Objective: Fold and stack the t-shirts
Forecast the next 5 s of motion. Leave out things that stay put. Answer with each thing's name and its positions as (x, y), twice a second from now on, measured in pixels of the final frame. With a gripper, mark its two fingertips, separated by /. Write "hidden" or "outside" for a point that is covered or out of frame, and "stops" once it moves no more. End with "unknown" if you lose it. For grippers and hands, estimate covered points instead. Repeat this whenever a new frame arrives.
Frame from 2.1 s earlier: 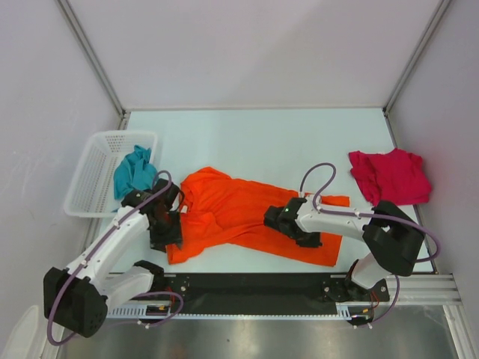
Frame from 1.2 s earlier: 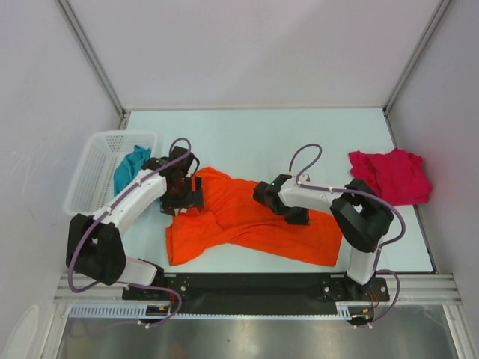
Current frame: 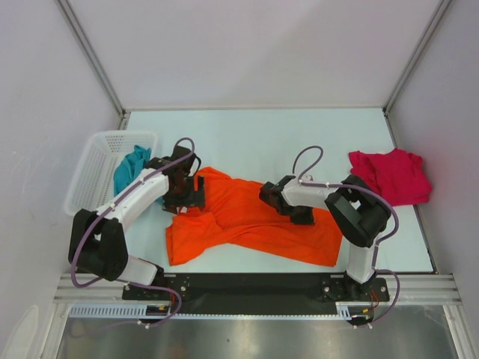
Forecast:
robot's left gripper: (178, 212)/(201, 210) (179, 213)/(202, 211) (179, 213)/(202, 212) (181, 228)/(203, 227) (196, 226)/(196, 226) (190, 225)/(197, 225) (190, 223)/(190, 223) (189, 215)/(189, 215) (190, 200)/(190, 200) (194, 194)/(194, 194) (197, 188)/(197, 188)
robot's right gripper: (314, 223)/(314, 223) (319, 220)/(319, 220) (327, 217)/(327, 217) (323, 216)/(323, 216) stops

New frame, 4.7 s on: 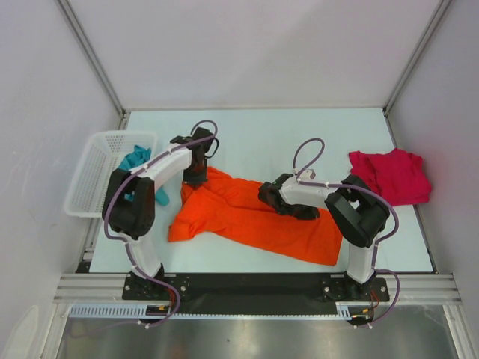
robot's left gripper: (196, 188)/(196, 188) (185, 193)/(204, 194) (167, 210)/(189, 210) (163, 224)/(185, 224) (164, 225)/(186, 225) (168, 227)/(190, 227) (177, 230)/(191, 230) (188, 230)/(188, 230) (181, 214)/(182, 214) (165, 210)/(176, 210) (171, 205)/(191, 205)
robot's right gripper: (320, 215)/(320, 215) (320, 215)/(320, 215) (320, 217)/(320, 217) (314, 228)/(314, 228) (319, 220)/(319, 220) (333, 208)/(333, 208) (333, 208)/(333, 208) (333, 209)/(334, 209) (335, 217)/(336, 217) (333, 218)/(334, 218) (329, 218)/(330, 218)

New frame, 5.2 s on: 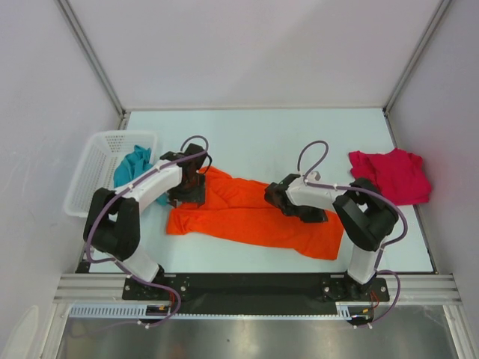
robot's right gripper: (326, 219)/(327, 219) (322, 210)/(326, 210) (322, 212)/(324, 212) (329, 215)/(329, 215) (328, 226)/(337, 226) (327, 245)/(335, 245) (326, 250)/(333, 250) (328, 252)/(336, 253) (327, 257)/(327, 257) (321, 255)/(322, 255) (310, 234)/(313, 234)

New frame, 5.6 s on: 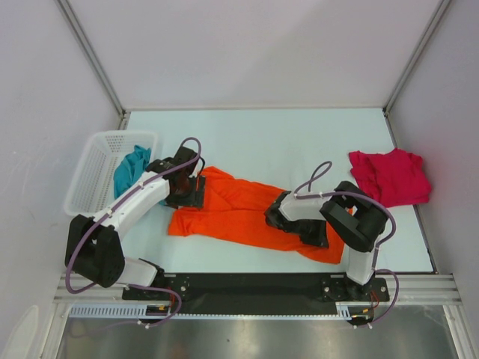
robot's left gripper: (178, 207)/(199, 208) (179, 208)/(199, 209) (182, 208)/(202, 209) (185, 213)/(204, 214) (178, 225)/(198, 224) (174, 239)/(195, 238) (185, 212)/(205, 212) (188, 209)/(208, 211) (195, 179)/(215, 180) (193, 168)/(212, 168) (195, 168)/(213, 169)
robot's right gripper: (326, 245)/(328, 246) (316, 268)/(317, 268) (296, 247)/(298, 248) (305, 227)/(307, 228) (311, 218)/(313, 219) (319, 219)/(321, 220) (331, 235)/(335, 236) (329, 248)/(333, 250) (324, 206)/(328, 208) (321, 183)/(325, 184) (324, 184)/(328, 185)

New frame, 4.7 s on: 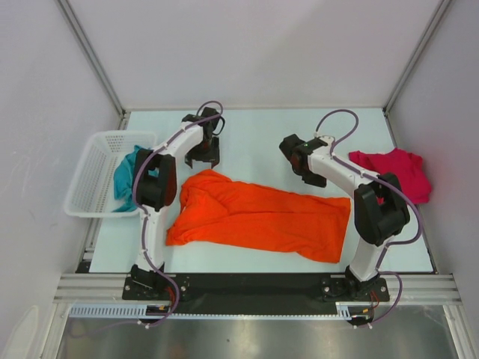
orange t-shirt: (259, 218) (259, 218) (259, 218) (254, 214) stops
robot's left gripper: (193, 167)/(211, 167) (196, 172)/(214, 172) (208, 176)/(208, 176) (200, 163)/(200, 163) (197, 168)/(197, 168) (195, 188)/(195, 188) (188, 193)/(204, 192) (192, 187)/(211, 186) (200, 184)/(210, 184) (203, 182)/(203, 182) (195, 176)/(195, 176)
robot's right gripper: (322, 183)/(325, 184) (325, 186)/(328, 187) (328, 189)/(332, 190) (327, 191)/(330, 192) (325, 194)/(328, 194) (325, 194)/(328, 195) (325, 194)/(328, 195) (324, 194)/(327, 195) (328, 197)/(331, 198) stops

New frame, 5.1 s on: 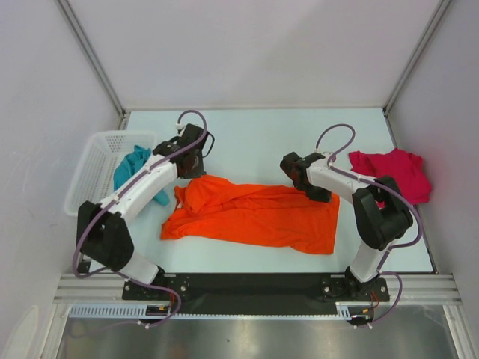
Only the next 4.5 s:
robot's left gripper: (195, 175)/(195, 175) (196, 201)/(196, 201) (192, 204)/(192, 204) (187, 205)/(187, 205) stops
robot's right gripper: (327, 200)/(331, 200) (325, 191)/(330, 192) (330, 178)/(335, 179) (334, 180)/(339, 182) (329, 185)/(334, 186) (329, 188)/(330, 188) stops

